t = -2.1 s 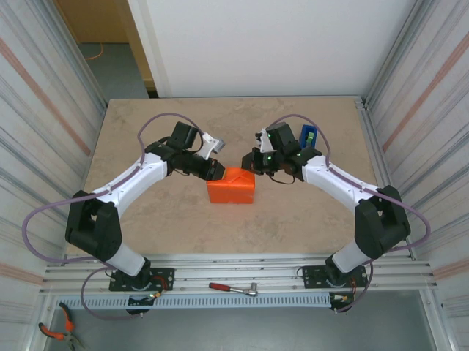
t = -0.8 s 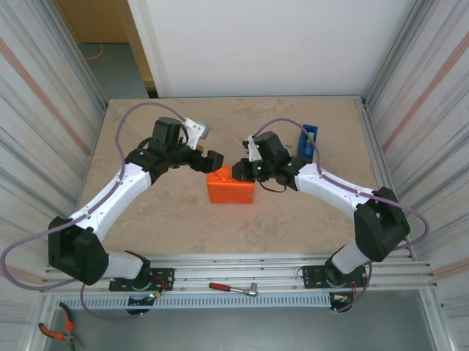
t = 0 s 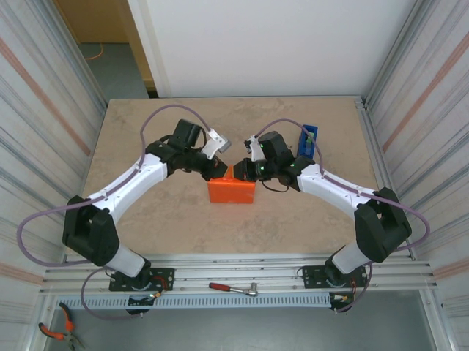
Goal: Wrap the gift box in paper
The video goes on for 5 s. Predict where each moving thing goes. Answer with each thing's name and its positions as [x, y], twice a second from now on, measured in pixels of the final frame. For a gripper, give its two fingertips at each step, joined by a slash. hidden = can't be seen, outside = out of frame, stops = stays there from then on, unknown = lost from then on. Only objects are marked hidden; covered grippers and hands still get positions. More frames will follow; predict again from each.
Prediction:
robot's right gripper: [233, 173]/[233, 173] [233, 172]/[233, 172] [237, 171]/[237, 171] [233, 175]/[233, 175] [232, 177]/[232, 177] [232, 177]/[232, 177] [232, 176]/[233, 176] [263, 138]/[266, 140] [319, 135]/[322, 142] [313, 146]/[316, 153] [309, 144]/[311, 149]

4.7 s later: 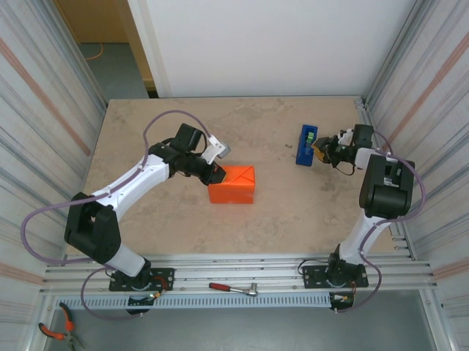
clear tape strip: [308, 151] [308, 151] [308, 151] [308, 151] [308, 151] [308, 152] [307, 154] [307, 156] [305, 157] [302, 163] [291, 159]
robot's right gripper: [312, 145]/[314, 150] [308, 143]/[310, 148] [309, 144]/[310, 147] [308, 147]/[309, 147] [310, 141]/[310, 141] [308, 150]/[308, 150] [307, 159]/[308, 159] [307, 161]/[307, 161] [304, 160]/[304, 160] [302, 162]/[302, 162] [295, 170]/[295, 170]

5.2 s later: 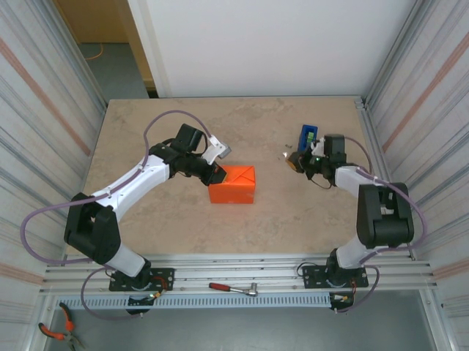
clear tape strip: [286, 155] [240, 160] [238, 164] [235, 167] [232, 170] [231, 173] stops
robot's left gripper: [227, 178]/[227, 178] [227, 178]/[227, 178] [227, 178]/[227, 178] [227, 178]/[227, 178] [227, 178]/[227, 178] [227, 178]/[227, 178] [226, 174]/[227, 175] [225, 163]/[226, 164] [230, 167]/[231, 167] stops
robot's right gripper: [286, 159]/[286, 160] [243, 160]/[244, 161] [236, 172]/[237, 172] [235, 171]/[235, 171] [233, 173]/[233, 173] [232, 176]/[233, 176] stops

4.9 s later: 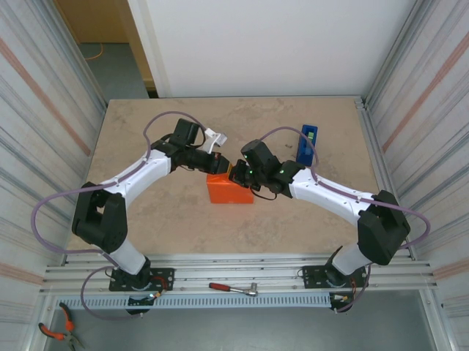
robot's left gripper: [232, 169]/[232, 169] [232, 170]/[232, 170] [229, 168]/[229, 168] [227, 176]/[227, 177] [227, 180]/[227, 180] stops

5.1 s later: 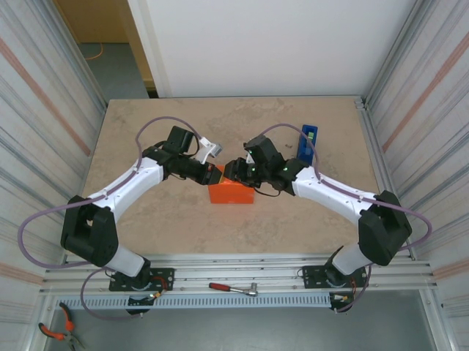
robot's left gripper: [224, 180]/[224, 180] [224, 180]/[224, 180] [223, 178]/[223, 178] [223, 177]/[223, 177] [223, 176]/[223, 176] [225, 168]/[225, 168] [225, 172]/[225, 172] stops

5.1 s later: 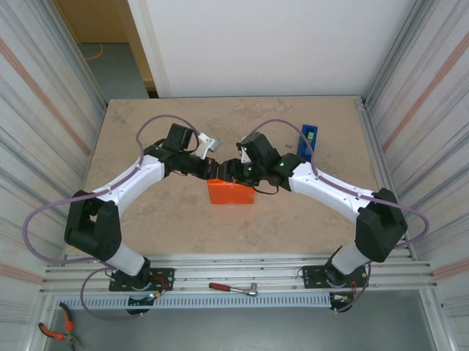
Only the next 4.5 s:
robot's right gripper: [219, 176]/[231, 178] [218, 176]/[231, 178] [217, 177]/[232, 178] [217, 177]/[232, 178] [222, 178]/[238, 179] [238, 175]/[241, 175] [234, 173]/[235, 174] [234, 178]/[234, 178] [240, 174]/[242, 175] [236, 171]/[237, 171]

